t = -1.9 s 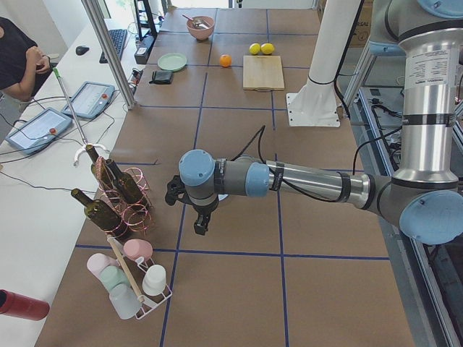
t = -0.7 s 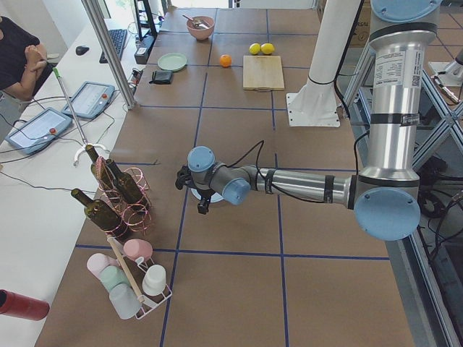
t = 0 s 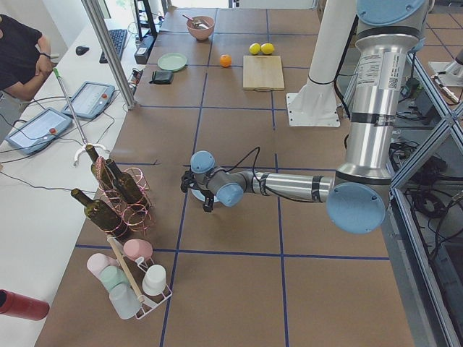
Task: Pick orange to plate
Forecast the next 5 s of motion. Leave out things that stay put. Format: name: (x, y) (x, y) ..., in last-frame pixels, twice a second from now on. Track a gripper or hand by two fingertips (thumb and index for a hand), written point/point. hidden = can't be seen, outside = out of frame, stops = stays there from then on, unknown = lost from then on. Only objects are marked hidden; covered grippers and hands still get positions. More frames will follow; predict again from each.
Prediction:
pale blue plate: (211, 189) (211, 189) (213, 171) (219, 148) (225, 125) (230, 103) stops
green-handled reacher stick: (74, 114) (74, 114) (74, 114) (74, 114) (74, 114) (74, 114) (74, 114) (72, 112) (70, 108) (72, 106) (76, 104)
hand on the left: (45, 68)/(48, 72) (27, 84)/(30, 93) (27, 87)/(25, 96) outside outside outside (49, 68)/(56, 80) (51, 67)/(58, 78) (53, 65)/(61, 74) stops
robot's left gripper: (211, 209)/(215, 193) (213, 203)/(214, 198) (214, 184)/(214, 183) (221, 136)/(221, 136) (236, 110)/(236, 110) (234, 112)/(234, 111) (233, 117)/(233, 115) (236, 112)/(234, 102) (238, 110)/(236, 95) (239, 108)/(237, 92) (234, 110)/(233, 93)
robot's right gripper: (238, 6)/(235, 1) (238, 6)/(235, 1) (238, 5)/(235, 1) (237, 5)/(235, 1) (238, 5)/(236, 1) (238, 6)/(236, 2) (238, 6)/(235, 3) (237, 12)/(235, 10) (233, 31)/(232, 28) (230, 52)/(230, 46) (227, 58)/(227, 51)

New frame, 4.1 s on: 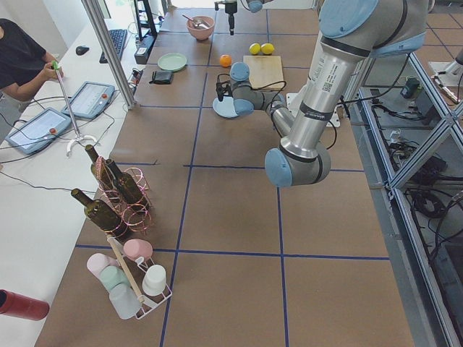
green-handled reacher stick: (69, 108) (73, 106) (76, 104) (80, 99) (85, 90) stops
robot's left gripper: (238, 110)/(236, 94) (239, 107)/(237, 91) (234, 110)/(233, 93) (234, 111)/(232, 94) (234, 110)/(233, 94) (236, 105)/(235, 88) (233, 113)/(234, 96) (229, 124)/(232, 107) (229, 124)/(231, 107) (229, 124)/(231, 107) (227, 130)/(231, 114)
robot's right gripper: (232, 35)/(231, 32) (230, 53)/(230, 47) (227, 58)/(227, 52) (225, 62)/(225, 55) (225, 66)/(225, 59) (224, 67)/(224, 62) (226, 90)/(229, 85) (226, 103)/(229, 97) (227, 107)/(230, 100) (226, 105)/(229, 97) (223, 75)/(227, 69)

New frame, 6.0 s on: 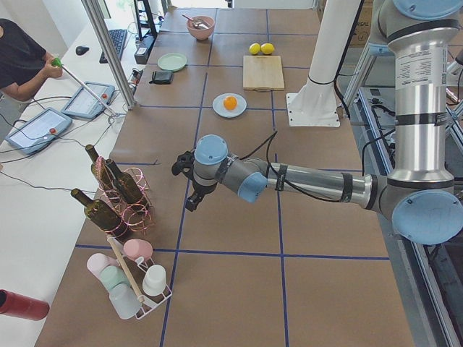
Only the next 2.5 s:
robot's left gripper: (194, 207)/(209, 189) (200, 228)/(212, 205) (211, 237)/(220, 213) (213, 232)/(222, 208) (205, 229)/(215, 206) (204, 233)/(214, 210)
robot's right gripper: (229, 7)/(227, 1) outside stops

